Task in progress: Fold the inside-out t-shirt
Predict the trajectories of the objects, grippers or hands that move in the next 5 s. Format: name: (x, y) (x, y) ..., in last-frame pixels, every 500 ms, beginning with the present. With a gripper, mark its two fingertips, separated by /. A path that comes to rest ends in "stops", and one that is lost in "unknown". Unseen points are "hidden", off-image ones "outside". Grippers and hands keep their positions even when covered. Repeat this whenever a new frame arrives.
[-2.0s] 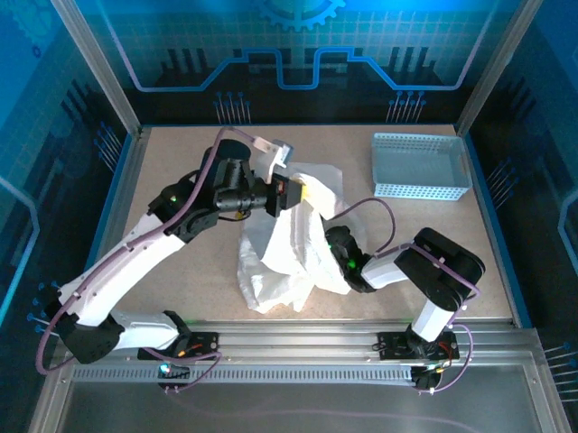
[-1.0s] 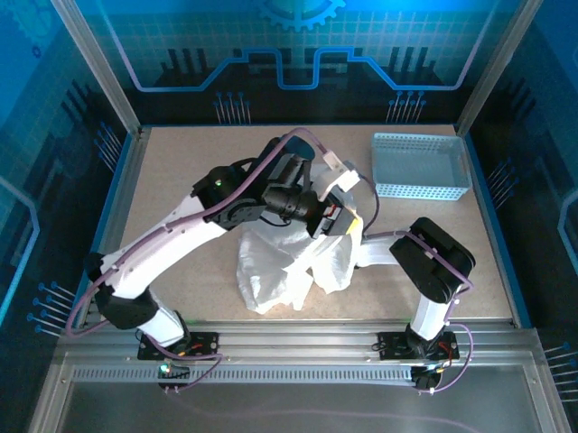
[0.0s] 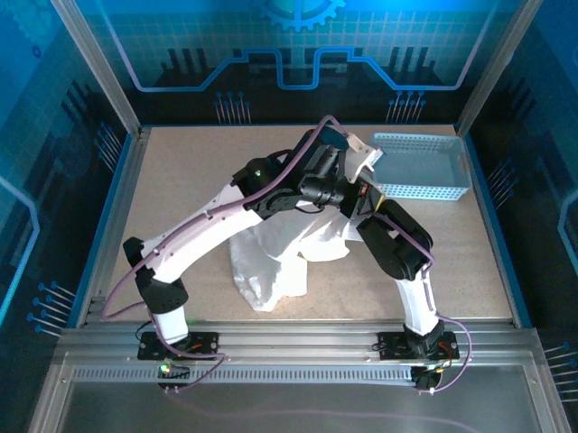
white t-shirt with blue print: (293, 230) (289, 233) (284, 236) (289, 239) (293, 241) (290, 243) (283, 244) (280, 243) (282, 240) (279, 246) (283, 248)
robot's left gripper: (384, 203)/(384, 204) (372, 213)/(373, 214) (311, 186)/(312, 186) (224, 191)/(224, 191) (242, 239)/(242, 239) (241, 192)/(242, 192) (220, 224)/(221, 223) (228, 229)/(228, 229) (232, 232)/(233, 232) (223, 204)/(234, 200) (231, 207)/(257, 203)
robot's right gripper: (241, 197)/(265, 192) (233, 215)/(258, 208) (260, 214)/(277, 210) (298, 224)/(314, 223) (291, 224)/(315, 222) (280, 230)/(301, 226) (281, 238)/(298, 234) (275, 225)/(299, 220) (284, 219)/(297, 217) (286, 234)/(288, 233) (281, 228)/(283, 227)

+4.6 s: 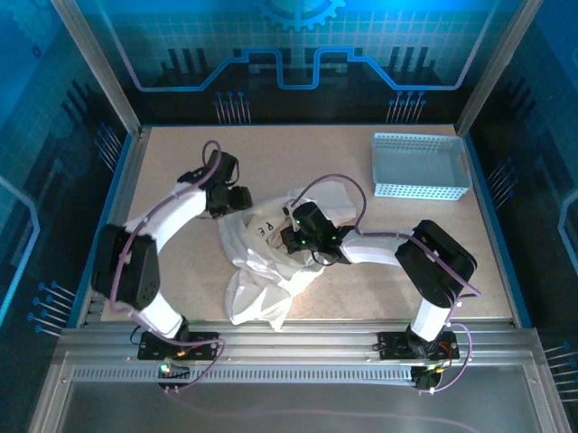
white t-shirt with blue print: (278, 248) (284, 248) (289, 248) (320, 231) (319, 231) (320, 228) (320, 225) (321, 226) (310, 224) (291, 219) (287, 220)
robot's left gripper: (226, 209)/(244, 204) (237, 210)/(265, 207) (248, 211)/(265, 208) (240, 203)/(264, 195) (287, 235)/(299, 231) (234, 230)/(235, 230) (234, 223)/(256, 218) (293, 236)/(312, 239) (298, 234)/(314, 235) (277, 216)/(277, 215) (240, 182)/(241, 182)
robot's right gripper: (284, 233)/(286, 232) (279, 224)/(281, 223) (289, 213)/(290, 212) (319, 199)/(321, 199) (321, 194)/(323, 195) (356, 173)/(357, 174) (339, 175)/(340, 176) (335, 191)/(337, 191) (336, 190)/(337, 191) (358, 191)/(360, 192) (362, 182)/(364, 183)

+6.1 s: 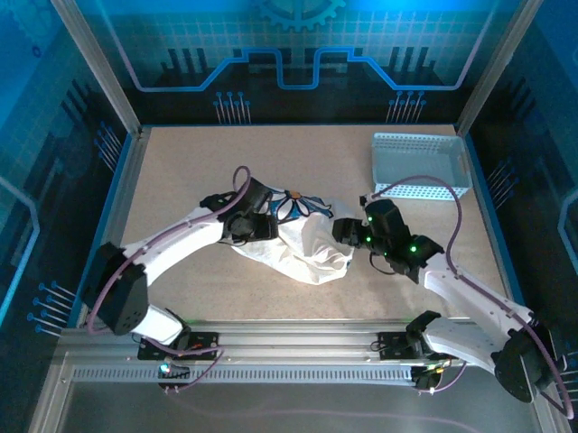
white t-shirt with blue print: (299, 234) (299, 234) (300, 234) (300, 234) (301, 236) (301, 236) (334, 222) (368, 207) (388, 222) (388, 222) (376, 215)
robot's left gripper: (249, 234)/(270, 232) (256, 238)/(261, 238) (221, 230)/(221, 230) (224, 237)/(238, 233) (275, 227)/(293, 230) (283, 240)/(302, 246) (289, 218)/(290, 218) (252, 111)/(260, 113) (316, 240)/(332, 245) (330, 243)/(342, 246) (298, 204)/(299, 204)
robot's right gripper: (337, 226)/(356, 227) (343, 237)/(355, 237) (383, 199)/(384, 200) (363, 227)/(364, 227) (368, 224)/(369, 224) (370, 227)/(370, 227) (373, 205)/(373, 205) (390, 120)/(390, 120) (379, 162)/(379, 162) (380, 165)/(380, 165) (428, 154)/(428, 154)

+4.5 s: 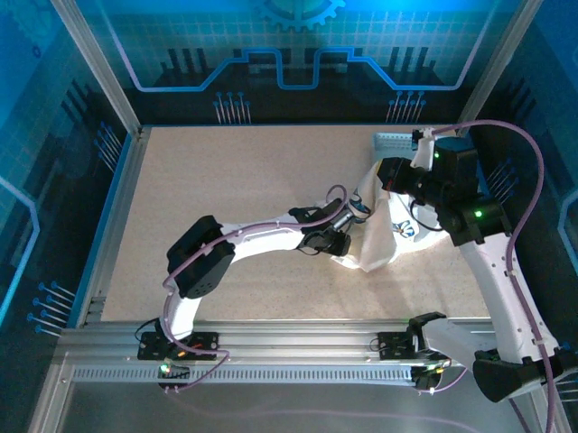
white t-shirt with blue print: (388, 222) (376, 215) (302, 200) (315, 221) (327, 227) (296, 251) (296, 253) (297, 252) (297, 250) (308, 235) (311, 231)
robot's left gripper: (330, 243)/(343, 246) (301, 207)/(301, 207) (253, 153)/(254, 153) (227, 157)/(228, 157) (246, 170)/(247, 170) (230, 209)/(247, 204) (238, 240)/(261, 234) (289, 235)/(312, 231) (295, 233)/(303, 231) (275, 189)/(276, 189) (246, 195)/(247, 195)
robot's right gripper: (380, 165)/(380, 165) (426, 155)/(427, 155) (424, 140)/(425, 140) (420, 128)/(420, 128) (416, 149)/(416, 149) (327, 200)/(327, 200) (286, 209)/(307, 207) (368, 215)/(388, 222) (364, 227)/(375, 232) (378, 193)/(379, 194) (347, 229)/(348, 229)

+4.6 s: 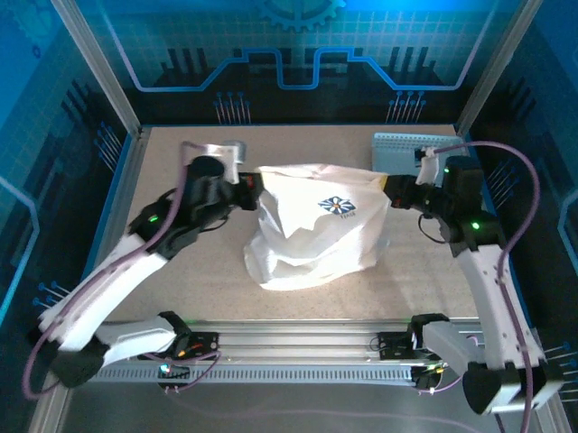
white t-shirt with blue print: (318, 224) (309, 233) (316, 238) (319, 239) (320, 239) (321, 238) stops
robot's left gripper: (261, 177)/(261, 177) (245, 220)/(245, 220) (238, 243)/(259, 237) (270, 266)/(289, 257) (278, 263)/(293, 255) (295, 257)/(301, 255) (283, 267)/(294, 264) (290, 243)/(311, 245) (274, 218)/(293, 219) (284, 213)/(285, 213) (299, 205)/(300, 205)
robot's right gripper: (384, 181)/(385, 181) (340, 261)/(341, 261) (329, 238)/(346, 231) (312, 262)/(328, 249) (318, 252)/(322, 249) (320, 231)/(321, 231) (338, 224)/(339, 224) (325, 228)/(326, 228) (323, 229)/(324, 228) (340, 217)/(343, 217) (334, 217)/(349, 212)

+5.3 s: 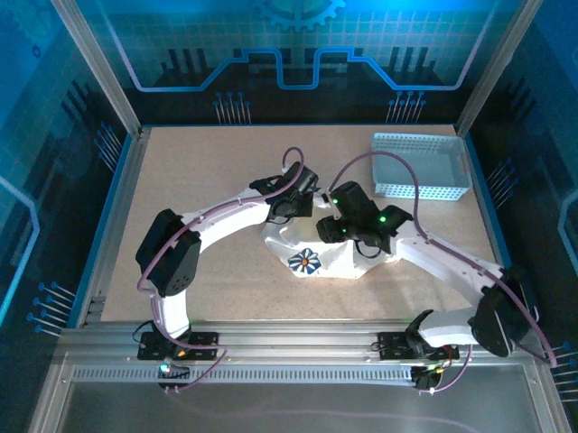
robot's left gripper: (300, 205)/(301, 205) (303, 206)/(305, 206) (299, 206)/(304, 206) (278, 206)/(300, 206) (308, 218)/(327, 224) (318, 221)/(318, 221) (316, 219)/(316, 219) (314, 210)/(314, 210) (300, 202)/(301, 202) (299, 201)/(299, 201) (309, 210)/(310, 210)
robot's right gripper: (323, 228)/(338, 223) (324, 225)/(332, 222) (326, 213)/(326, 213) (327, 197)/(327, 197) (326, 190)/(327, 190) (356, 191)/(357, 191) (344, 217)/(359, 214) (331, 252)/(344, 246) (346, 232)/(347, 232) (336, 234)/(353, 225) (326, 226)/(329, 225)

